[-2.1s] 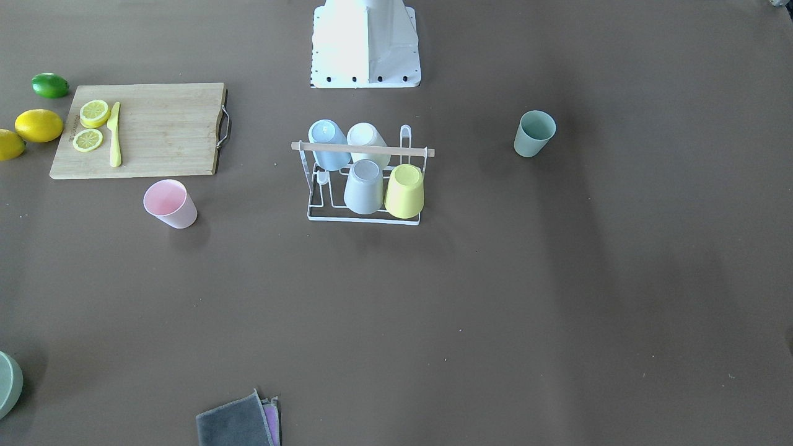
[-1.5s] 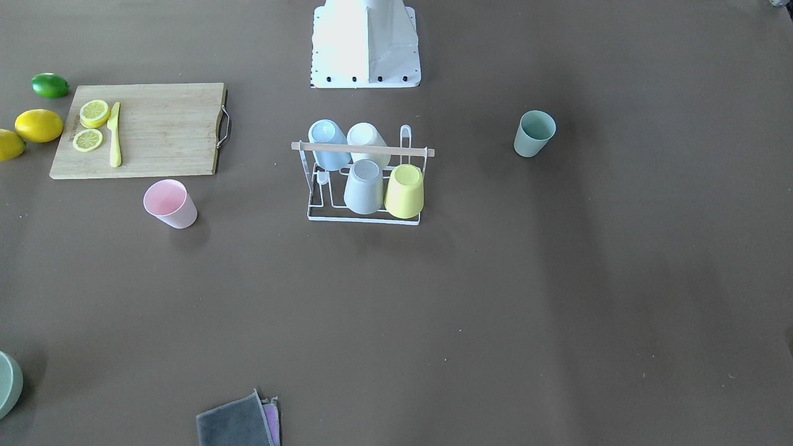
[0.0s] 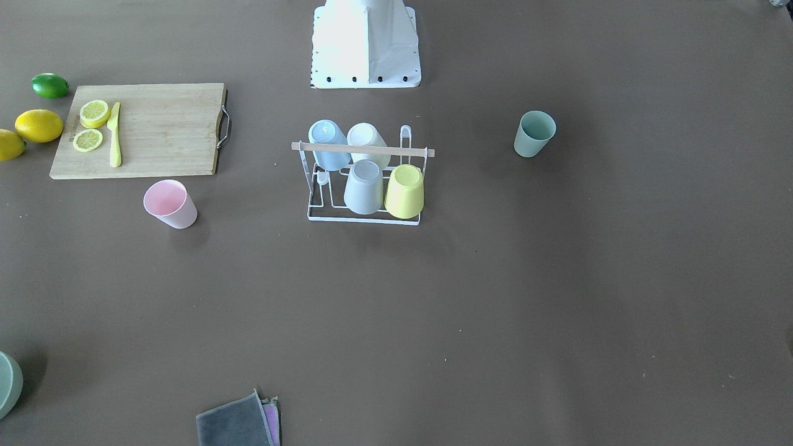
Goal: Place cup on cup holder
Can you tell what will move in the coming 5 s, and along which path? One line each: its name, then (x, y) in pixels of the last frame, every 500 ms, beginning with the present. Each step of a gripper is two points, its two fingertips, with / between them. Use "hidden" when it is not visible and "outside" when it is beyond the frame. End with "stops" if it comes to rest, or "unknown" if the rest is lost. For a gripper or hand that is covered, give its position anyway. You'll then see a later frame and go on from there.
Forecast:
robot's left gripper: outside outside/(783, 157) outside/(777, 158) outside/(770, 157) outside/(766, 158) outside/(765, 158) (770, 183)/(728, 165) (690, 187)/(649, 182) (645, 187)/(604, 191) (610, 187)/(572, 196) (589, 183)/(554, 192)
robot's right gripper: outside outside outside (33, 214)/outside (120, 217)/(61, 241) (130, 218)/(81, 252) (155, 213)/(116, 249) (181, 208)/(143, 239) (198, 206)/(159, 233) (203, 203)/(166, 229) (198, 201)/(161, 227)

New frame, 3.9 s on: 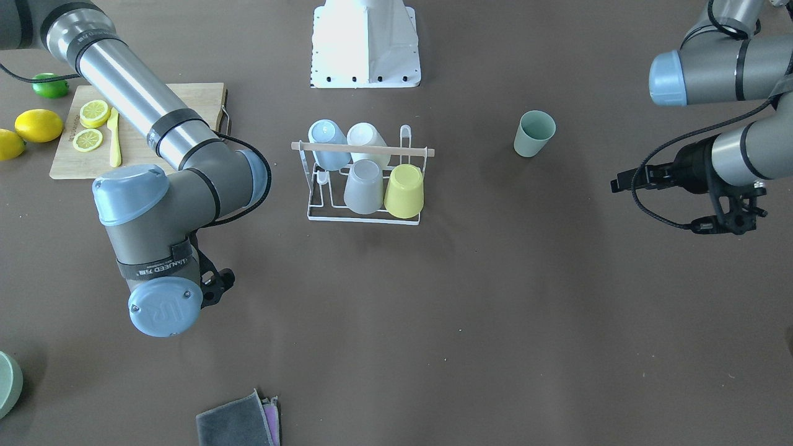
pink cup: hidden hidden hidden hidden hidden (170, 205) (165, 205) (158, 207) (129, 216) (110, 232) (100, 258)
robot's left gripper: (655, 185)/(614, 187) (617, 188)/(578, 196) (595, 184)/(559, 193) (576, 179)/(542, 187) (562, 170)/(528, 177) (554, 162)/(520, 170) (553, 150)/(520, 158) (549, 145)/(516, 152) (546, 143)/(513, 150) (544, 142)/(512, 148) (538, 141)/(510, 147)
robot's right gripper: (195, 206)/(157, 234) (202, 205)/(164, 231) (200, 201)/(163, 227) (196, 201)/(159, 227) (198, 198)/(162, 223) (195, 197)/(162, 221) (191, 198)/(163, 219) (182, 199)/(155, 220) (145, 203)/(113, 227) (120, 218)/(83, 244) (118, 246)/(79, 272)

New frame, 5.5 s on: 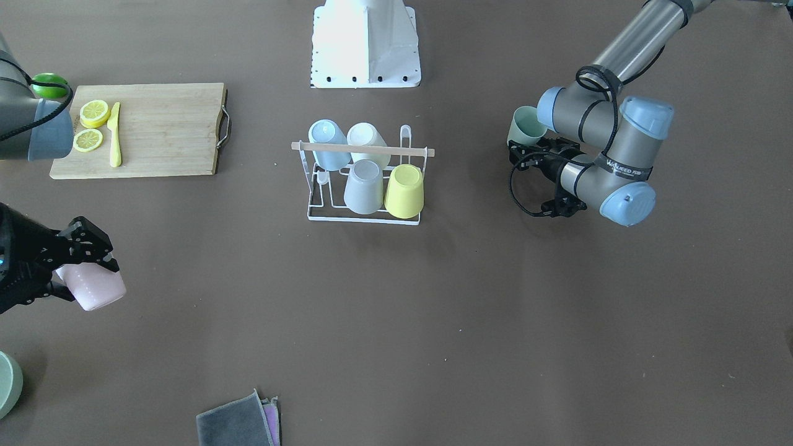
pink cup: (90, 285) (128, 290) (165, 295) (206, 289) (256, 248) (304, 209) (316, 192) (319, 181) (319, 174) (319, 171) (321, 182)
mint green cup: (527, 129) (545, 131) (563, 133) (580, 138) (595, 149) (610, 160) (606, 177) (601, 172) (596, 156) (583, 134) (541, 78)
robot's left gripper: (533, 138)/(510, 143) (547, 146)/(524, 153) (572, 150)/(548, 157) (588, 147)/(562, 150) (605, 156)/(578, 154) (626, 179)/(597, 173) (625, 202)/(595, 191) (603, 203)/(574, 182) (599, 178)/(574, 149) (600, 163)/(573, 129) (546, 89)/(527, 52)
robot's right gripper: (116, 269)/(76, 295) (81, 289)/(41, 318) (106, 304)/(67, 339) (248, 272)/(214, 308) (304, 224)/(272, 260) (321, 193)/(292, 228) (332, 179)/(303, 210) (345, 156)/(317, 182) (340, 152)/(312, 177) (337, 155)/(308, 180) (339, 147)/(301, 180)

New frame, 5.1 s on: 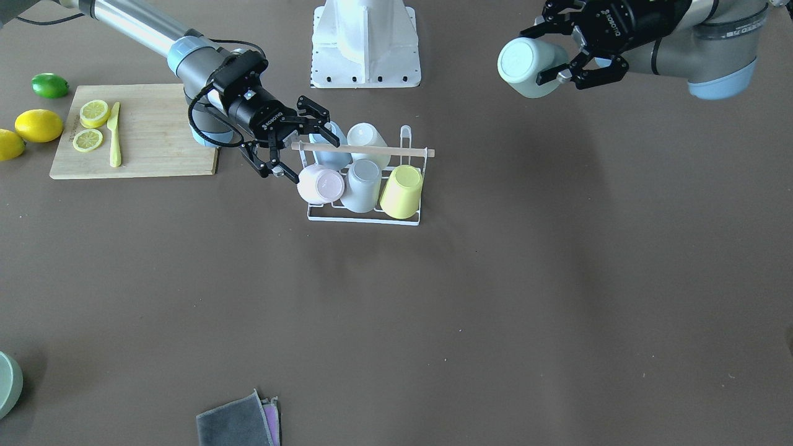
mint green cup: (533, 67) (495, 75) (457, 84) (426, 92) (416, 97) (406, 103) (404, 111) (404, 119) (405, 128) (406, 136) (406, 139)
robot's left gripper: (537, 78)/(519, 42) (514, 54)/(497, 23) (470, 67)/(457, 38) (424, 98)/(413, 70) (405, 99)/(397, 71) (405, 105)/(395, 78) (408, 116)/(396, 90) (404, 119)/(393, 93) (406, 120)/(394, 93) (414, 123)/(398, 86) (418, 120)/(400, 84)
robot's right gripper: (339, 146)/(300, 180) (304, 156)/(266, 194) (191, 201)/(151, 242) (35, 224)/outside outside outside outside outside outside outside outside

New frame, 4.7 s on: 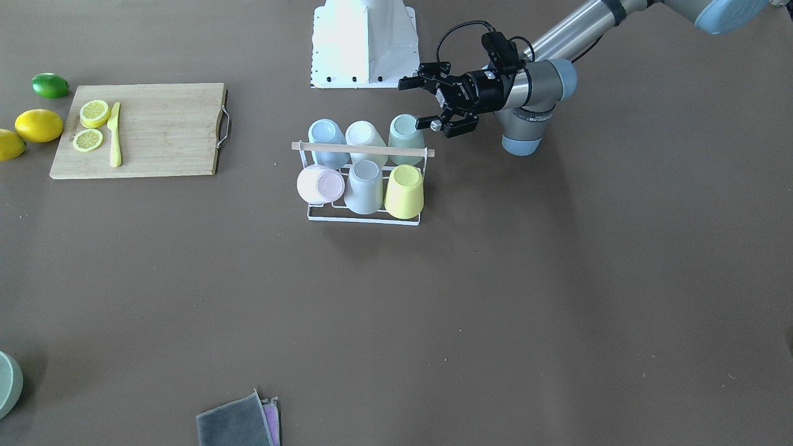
robot's left gripper: (415, 122)/(398, 86) (422, 119)/(403, 83) (426, 148)/(402, 109) (462, 219)/(429, 179) (518, 264)/(478, 235) (599, 261)/(553, 243) (723, 227)/(674, 220) outside/(764, 174) outside outside outside

